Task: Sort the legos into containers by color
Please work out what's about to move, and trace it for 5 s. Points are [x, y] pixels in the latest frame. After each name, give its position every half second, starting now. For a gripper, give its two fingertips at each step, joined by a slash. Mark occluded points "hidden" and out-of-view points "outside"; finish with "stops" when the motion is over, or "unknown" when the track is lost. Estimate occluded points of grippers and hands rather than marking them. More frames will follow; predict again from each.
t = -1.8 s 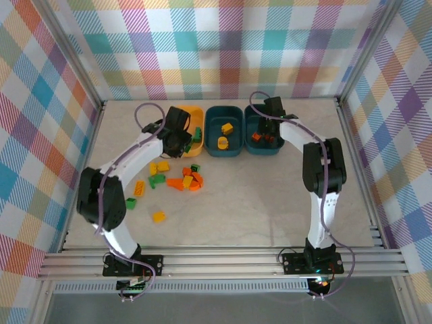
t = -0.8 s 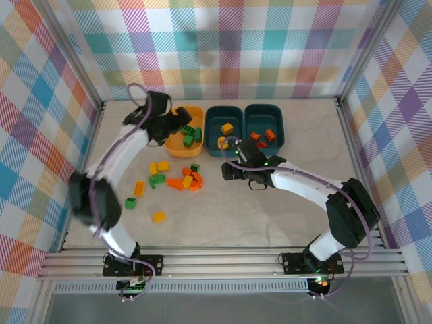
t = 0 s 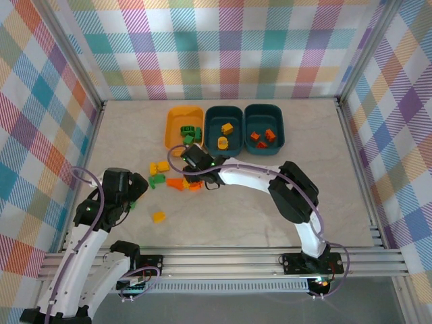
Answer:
robot's left gripper: [119, 201]/[139, 182] [128, 210]/[146, 191] [129, 213]/[147, 194] [129, 213]/[148, 194] [130, 214]/[148, 195] [136, 212]/[153, 193] [141, 211]/[158, 192] [141, 211]/[158, 193] [142, 213]/[159, 195] [150, 208]/[166, 192] [164, 189]/[184, 178]
robot's right gripper: [189, 173]/[199, 169] [181, 167]/[192, 164] [178, 170]/[187, 167] [175, 175]/[187, 171] [179, 174]/[186, 171] [187, 153]/[193, 151] [198, 152]/[207, 149] [180, 173]/[188, 169] [183, 170]/[188, 168] [250, 113]/[255, 114] [259, 132]/[274, 136]

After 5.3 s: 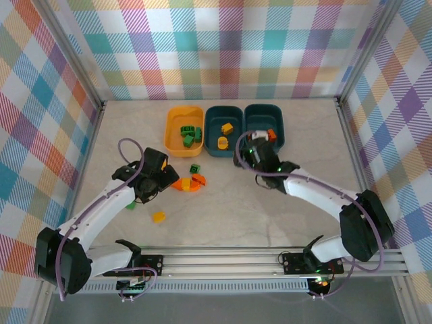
yellow brick: hidden hidden [153, 169] hidden hidden hidden hidden hidden [234, 138] stops
robot's left gripper: [151, 192]/[172, 178] [127, 200]/[141, 179] [136, 170]/[150, 159] [144, 171]/[155, 164] [149, 174]/[160, 168] [151, 170]/[155, 168] [202, 127]/[207, 126] [229, 135]/[236, 135] [195, 135]/[218, 135] [147, 175]/[170, 171] [157, 166]/[174, 163]
robot's right gripper: [240, 152]/[258, 153] [244, 167]/[261, 167] [243, 167]/[261, 167] [242, 167]/[260, 167] [241, 166]/[259, 166] [241, 166]/[259, 166] [254, 163]/[274, 171] [252, 164]/[272, 172] [253, 163]/[272, 171] [247, 166]/[267, 174] [247, 167]/[267, 175]

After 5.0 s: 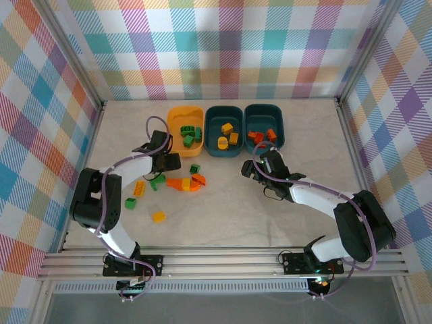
robot's left gripper: [157, 166]/[174, 163] [162, 162]/[174, 160] [162, 166]/[175, 163] [166, 164]/[175, 162] [213, 136]/[222, 135] [216, 132]/[233, 130] [128, 187]/[145, 168] [136, 227]/[138, 204] [129, 214]/[129, 193] [129, 214]/[131, 194] [129, 214]/[131, 202]

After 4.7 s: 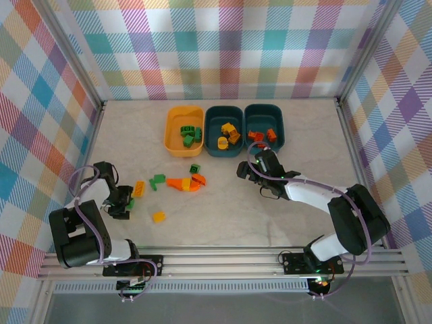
green square brick: [130, 203] [128, 204] [127, 199] [127, 198] [126, 198] hidden hidden hidden [186, 128] stops
robot's left gripper: [129, 214]/[131, 198] [128, 211]/[130, 199] [121, 192]/[123, 177] [129, 204]/[132, 190] [129, 206]/[130, 197] [127, 199]/[128, 191] [167, 139]/[171, 133] [184, 133]/[196, 121] [152, 177]/[168, 168] [147, 189]/[157, 184] [150, 182]/[154, 180]

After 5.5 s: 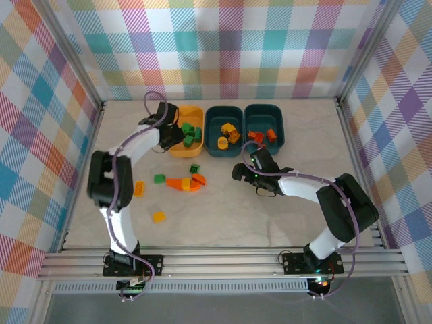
green square brick: [159, 178] [159, 178] [159, 178] [159, 178] hidden hidden hidden hidden hidden [181, 138] [181, 138]
robot's left gripper: [175, 141]/[178, 140] [168, 148]/[185, 140] [156, 180]/[172, 174] [153, 181]/[167, 175] [153, 181]/[167, 176] [154, 183]/[166, 178] [154, 182]/[164, 178] [154, 177]/[163, 173] [163, 148]/[172, 144] [177, 134]/[188, 130] [156, 149]/[174, 140]
robot's right gripper: [236, 173]/[256, 178] [236, 172]/[256, 177] [235, 173]/[254, 179] [233, 172]/[252, 178] [232, 172]/[252, 178] [232, 173]/[251, 179] [232, 173]/[251, 178] [232, 172]/[251, 178] [232, 172]/[251, 178] [227, 176]/[247, 180] [197, 172]/[219, 170]

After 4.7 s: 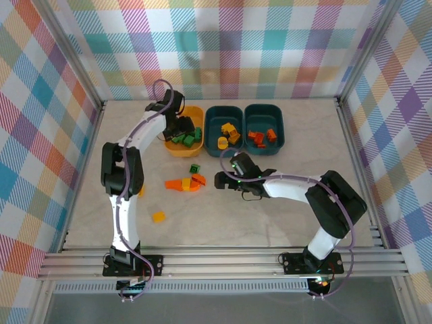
dark green brick: [195, 169] hidden hidden hidden hidden hidden [194, 144] stops
robot's left gripper: [174, 136]/[189, 130] [138, 175]/[159, 161] [136, 201]/[155, 186] [137, 208]/[157, 193] [147, 217]/[165, 202] [147, 209]/[165, 193] [138, 207]/[153, 187] [146, 215]/[159, 194] stops
robot's right gripper: [219, 180]/[239, 181] [190, 171]/[211, 169] [190, 169]/[203, 168] [193, 166]/[200, 165] [186, 136]/[192, 135] [185, 134]/[198, 130] [190, 173]/[204, 167] [184, 187]/[195, 173] [183, 191]/[190, 177] [184, 188]/[188, 179] [191, 163]/[197, 156]

